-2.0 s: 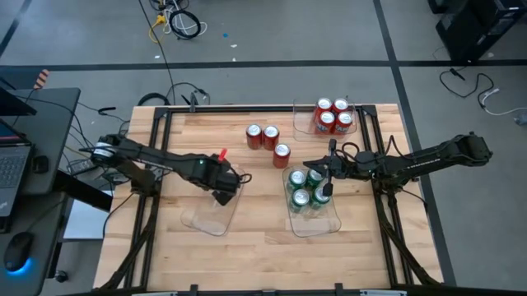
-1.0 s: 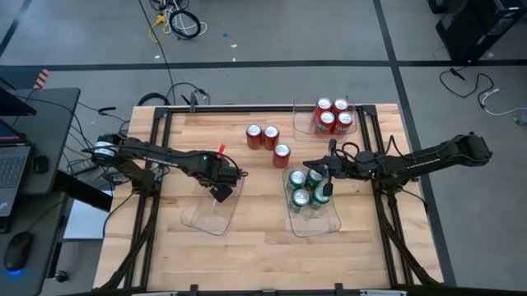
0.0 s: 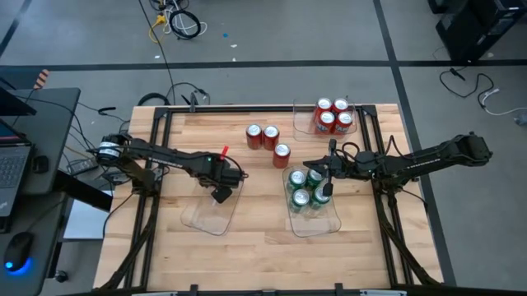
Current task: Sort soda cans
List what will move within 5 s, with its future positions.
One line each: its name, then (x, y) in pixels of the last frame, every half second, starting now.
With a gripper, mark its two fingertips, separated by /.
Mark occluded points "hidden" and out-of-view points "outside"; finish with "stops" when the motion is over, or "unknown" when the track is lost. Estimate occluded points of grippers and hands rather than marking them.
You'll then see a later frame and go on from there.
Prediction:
red soda can: (254, 136) (254, 136) (254, 136) (254, 136) (254, 136) (254, 136) (254, 136) (254, 136) (251, 134) (245, 129) hidden
robot's left gripper: (205, 174)/(218, 188) (199, 167)/(212, 183) (209, 157)/(219, 168) (243, 137)/(244, 139) (251, 131)/(257, 140) (245, 118)/(257, 133) (248, 120)/(259, 134) (249, 124)/(261, 137) (246, 125)/(253, 136) (246, 117)/(253, 129) (231, 139)/(240, 152)

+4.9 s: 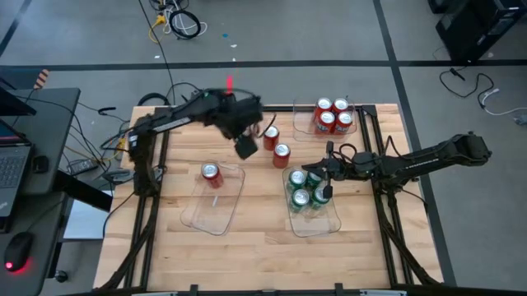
red soda can: (212, 175) (212, 175) (211, 174) (210, 173) (208, 172) (206, 171) stops
clear plastic tray: (213, 198) (210, 198) (207, 197) (203, 196) (197, 192) (190, 189) stops
robot's left gripper: (238, 130)/(247, 143) (200, 177)/(213, 188) (190, 188)/(203, 198) (188, 184)/(201, 192) (182, 183)/(195, 191) (177, 176)/(194, 188) (172, 173)/(186, 183) (177, 170)/(192, 179) (179, 177)/(191, 186) (175, 193)/(176, 193) (181, 190)/(181, 190)

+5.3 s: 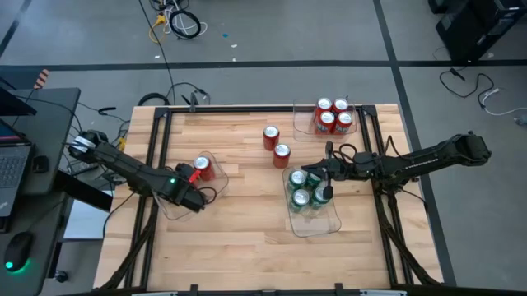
red soda can: (204, 168) (204, 168) hidden (204, 168) (204, 168) (204, 168) (204, 168) (204, 168) (208, 165) (213, 162) (214, 162)
red soda can: hidden hidden (189, 177) (189, 177) (189, 177) (189, 177) (189, 177) (189, 177) (194, 176) (201, 174) (203, 174)
red soda can: (282, 155) (282, 155) (282, 155) (281, 156) (280, 157) (275, 161) (252, 172) (225, 175) (221, 173) (227, 172) (229, 171)
clear plastic tray: (190, 186) (190, 186) (190, 186) (190, 186) (190, 186) (190, 186) (190, 186) (190, 186) (196, 185) (206, 183) (207, 183)
robot's left gripper: (186, 186)/(186, 186) (192, 191)/(192, 191) (212, 172)/(212, 172) (215, 148)/(215, 148) (214, 145)/(214, 145) (211, 149)/(211, 149) (211, 143)/(211, 143) (201, 126)/(201, 126) stops
robot's right gripper: (302, 168)/(302, 168) (302, 168)/(302, 168) (298, 161)/(298, 160) (277, 155)/(281, 147) (277, 156)/(286, 140) (272, 161)/(278, 149) (252, 169)/(255, 154) (217, 182)/(218, 165) (216, 178)/(218, 162) (225, 177)/(227, 163) (225, 177)/(228, 158)

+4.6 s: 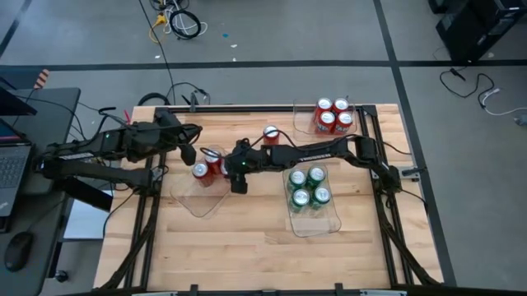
red soda can: (271, 138) (271, 138) hidden hidden (271, 138) (268, 156) (240, 185) (220, 181) (215, 179) stops
robot's left gripper: (202, 127)/(202, 127) (202, 127)/(202, 127) (203, 130)/(203, 130) (202, 131)/(202, 131) (202, 131)/(202, 131) (203, 132)/(203, 132) (207, 134)/(207, 134) stops
robot's right gripper: (225, 176)/(227, 161) (225, 177)/(228, 158) (240, 165)/(242, 143) (265, 137)/(271, 119) (266, 140)/(272, 124) (265, 161)/(267, 147) (240, 192)/(239, 174) (216, 189)/(215, 172) (215, 184)/(215, 169) (214, 186)/(214, 165) (227, 180)/(226, 171)

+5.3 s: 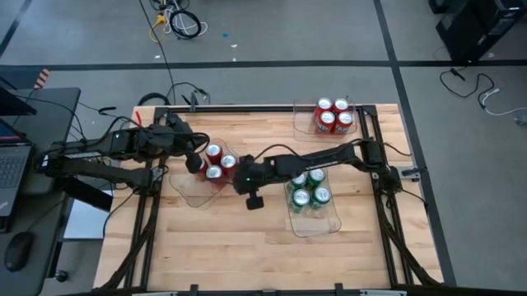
red soda can: (215, 155) (209, 147) (207, 145) (205, 143) hidden (196, 136) stops
red soda can: (201, 168) (198, 162) (198, 161) (197, 160) (194, 157) stops
red soda can: (229, 166) (225, 154) (223, 151) (222, 147) (217, 141) (215, 137) stops
red soda can: (216, 177) (215, 167) (215, 165) (215, 163) (213, 156) (211, 152) stops
clear plastic tray: (205, 173) (203, 166) (202, 165) (201, 163) (201, 158) stops
clear plastic tray: (311, 201) (311, 201) (311, 201) (311, 201) (311, 201) (311, 201) (311, 201) (294, 197) (275, 194) (256, 193) (252, 192)
green soda can: (296, 183) (296, 183) (296, 183) (296, 183) (296, 183) (296, 183) (296, 183) (279, 179) (260, 176) (240, 179) (236, 178)
green soda can: (315, 178) (315, 178) (315, 178) (315, 178) (315, 178) (315, 178) (315, 178) (297, 174) (277, 172) (256, 172) (252, 171)
green soda can: (300, 201) (300, 201) (300, 201) (300, 201) (300, 201) (300, 201) (300, 201) (283, 197) (264, 194) (246, 197) (242, 195)
green soda can: (320, 198) (320, 198) (320, 198) (320, 198) (320, 198) (320, 198) (320, 198) (303, 193) (284, 190) (264, 190) (260, 188)
robot's left gripper: (209, 138)/(209, 138) (210, 138)/(210, 138) (226, 171)/(226, 171) (234, 171)/(234, 171) (232, 143)/(232, 143) (242, 151)/(242, 151) (257, 193)/(257, 193) (253, 203)/(253, 203) (250, 221)/(250, 221) (254, 225)/(254, 225) (252, 242)/(252, 242)
robot's right gripper: (238, 187)/(238, 186) (234, 164)/(234, 164) (245, 152)/(245, 152) (296, 146)/(296, 146) (306, 148)/(306, 148) (337, 173)/(337, 173) (333, 198)/(333, 198) (314, 190)/(314, 190) (293, 185)/(293, 185) (270, 174)/(270, 174) (275, 165)/(275, 165)

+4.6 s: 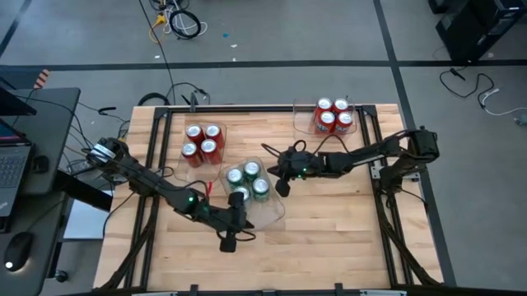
clear plastic tray: (253, 193) (252, 191) (252, 189) (251, 180) (250, 169) (248, 166) (246, 166) (246, 156) (247, 142) (248, 131) (248, 128)
green soda can: (236, 180) (236, 177) (236, 175) (238, 165) (239, 153) (239, 150) (238, 148) (241, 138) (241, 124) (241, 113) (241, 110)
green soda can: (252, 173) (252, 170) (252, 168) (254, 160) (256, 149) (256, 147) (255, 147) (257, 139) (257, 124) (257, 113) (257, 111)
green soda can: (242, 197) (242, 195) (242, 192) (241, 182) (241, 169) (239, 166) (236, 164) (238, 154) (239, 139) (239, 128) (240, 126)
green soda can: (260, 190) (260, 187) (260, 185) (260, 176) (259, 166) (257, 165) (255, 164) (256, 155) (256, 141) (257, 129) (257, 127)
robot's left gripper: (254, 227)/(254, 227) (252, 241)/(252, 241) (254, 234)/(254, 234) (240, 213)/(240, 213) (235, 202)/(235, 202) (250, 208)/(250, 208) (257, 202)/(257, 202) (258, 189)/(258, 189) (262, 169)/(262, 169) (261, 153)/(261, 153) (262, 153)/(262, 153)
robot's right gripper: (268, 172)/(268, 172) (276, 164)/(276, 164) (279, 161)/(279, 161) (282, 164)/(282, 164) (285, 181)/(285, 181) (273, 188)/(273, 188) (268, 183)/(268, 183) (267, 176)/(267, 176) (283, 165)/(283, 165) (294, 150)/(294, 149) (294, 134)/(300, 129)

